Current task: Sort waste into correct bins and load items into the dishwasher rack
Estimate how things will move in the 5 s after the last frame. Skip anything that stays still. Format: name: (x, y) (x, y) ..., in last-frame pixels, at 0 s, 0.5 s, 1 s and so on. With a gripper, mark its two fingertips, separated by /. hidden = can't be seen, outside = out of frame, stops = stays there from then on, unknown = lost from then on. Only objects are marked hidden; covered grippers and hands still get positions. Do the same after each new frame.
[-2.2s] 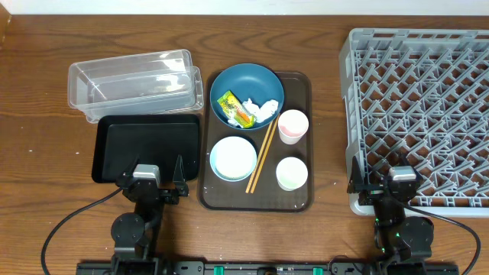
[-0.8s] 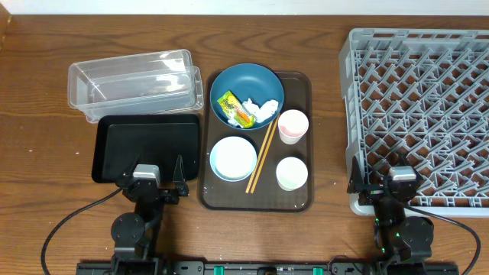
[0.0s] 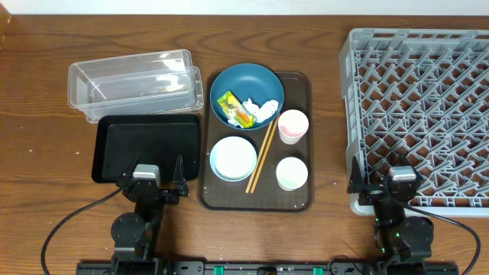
yellow-green snack wrapper: (236, 109) (236, 109) (236, 109) (236, 109) (236, 109) (236, 109) (236, 109) (236, 109) (236, 109) (237, 110) (224, 101)
robot's left gripper: (139, 157)/(179, 159) (139, 157)/(179, 159) (139, 157)/(179, 159) (140, 157)/(179, 159) (142, 161)/(179, 159) (146, 171)/(184, 166) (159, 155)/(194, 150) (188, 91)/(222, 89) (230, 100)/(260, 99) (239, 112)/(255, 111) (235, 104)/(236, 104)
robot's right gripper: (355, 157)/(398, 155) (355, 157)/(398, 155) (355, 157)/(398, 155) (356, 157)/(398, 155) (358, 154)/(402, 152) (356, 141)/(399, 140) (355, 143)/(398, 141) stops

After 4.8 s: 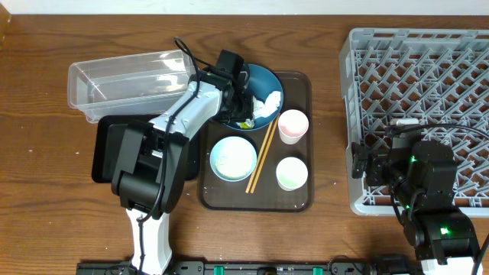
yellow-green snack wrapper: (238, 112) (200, 87) (161, 76) (158, 75) (156, 72) hidden (160, 81) stops
robot's left gripper: (246, 113)/(247, 112) (191, 68)/(191, 68) (148, 70)/(163, 65) (185, 72)/(204, 68) (150, 67)/(164, 63) (154, 87)/(167, 83) (146, 67)/(163, 62) (155, 70)/(172, 65) (211, 76)/(234, 78) (243, 95)/(267, 100) (254, 105)/(256, 105)

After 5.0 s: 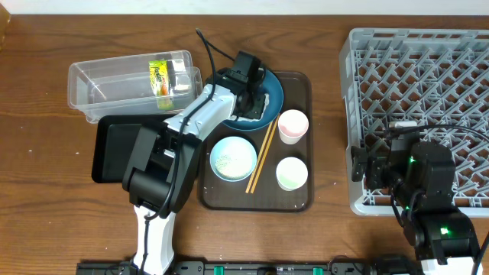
crumpled white napkin: (251, 108) (220, 77) (165, 80) (151, 99) hidden (151, 99) (151, 99) hidden hidden hidden (151, 99)
small light blue bowl: (233, 159) (233, 159) (233, 159) (233, 159) (233, 159) (233, 159) (233, 159) (224, 154) (208, 147) (193, 139) (172, 136)
white rice: (234, 160) (234, 160) (234, 160) (234, 160) (234, 160) (234, 160) (234, 160) (225, 155) (209, 148) (194, 141) (167, 148)
robot's left gripper: (254, 105)/(256, 105) (218, 78)/(219, 78) (145, 71)/(153, 69) (132, 77)/(149, 72) (193, 100)/(211, 100) (226, 125)/(244, 128) (250, 150)/(267, 152) (259, 163)/(261, 163) (251, 158)/(252, 158) (214, 130)/(215, 130) (173, 129)/(174, 129)

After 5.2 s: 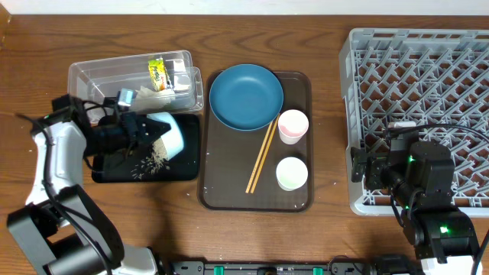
small light blue bowl: (164, 135) (160, 128) (160, 127) (160, 127) (159, 128) (161, 127) (185, 137) (209, 147) (225, 155) stops
robot's left gripper: (166, 128)/(166, 127) (153, 121)/(153, 121) (153, 120)/(152, 120) (153, 121)/(153, 121) (152, 120)/(152, 119) (150, 120)/(150, 119) (174, 129)/(174, 129) (228, 143)/(228, 143) (245, 146)/(250, 147) (243, 146)/(254, 148) (271, 162)/(284, 167)

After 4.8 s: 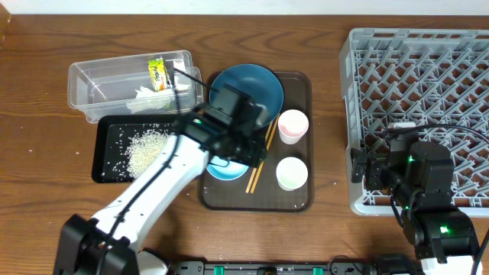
pale green cup: (291, 173) (286, 178) (278, 155) (276, 123) (294, 133) (298, 137) (300, 138) (308, 133) (348, 116) (465, 105) (487, 160)
robot's left gripper: (259, 151)/(272, 155) (275, 172)/(286, 177) (274, 159)/(274, 159) (263, 117)/(264, 117) (286, 138)/(286, 138) (291, 143)/(291, 143) (291, 142)/(291, 142) (273, 141)/(282, 140) (208, 135)/(223, 132) (189, 132)/(205, 129) (188, 133)/(205, 129)
robot's right gripper: (352, 150)/(395, 148) (352, 151)/(395, 148) (352, 153)/(394, 151) (317, 147)/(347, 130) (299, 168)/(308, 135) (300, 158)/(308, 124) (301, 154)/(306, 130) (303, 145)/(313, 128) (350, 123)/(371, 119) (467, 110)/outside outside

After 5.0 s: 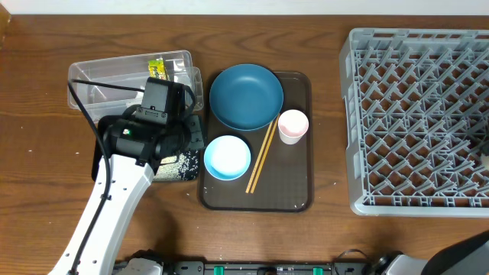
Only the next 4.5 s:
pale green cup: (487, 160) (482, 163) (477, 167) (474, 170) hidden hidden hidden hidden hidden hidden
pale pink cup: (293, 126) (293, 126) (293, 126) (292, 127) (292, 128) (290, 136) (291, 125) (303, 125) (307, 124) (307, 124)
robot's left gripper: (188, 133)/(205, 129) (187, 133)/(206, 129) (199, 108)/(219, 105) (250, 106)/(269, 107) (274, 121)/(290, 124) (282, 133)/(282, 133) (273, 106)/(274, 106) (292, 117)/(292, 117) (296, 121)/(296, 121) (296, 121)/(296, 121)
robot's right gripper: outside (482, 139)/outside (459, 115)/outside (390, 118)/(423, 133) (388, 119)/(422, 134) (388, 120)/(421, 134) (377, 122)/(407, 126) (330, 135)/(342, 110) (313, 143)/(319, 119) (313, 143)/(317, 121)

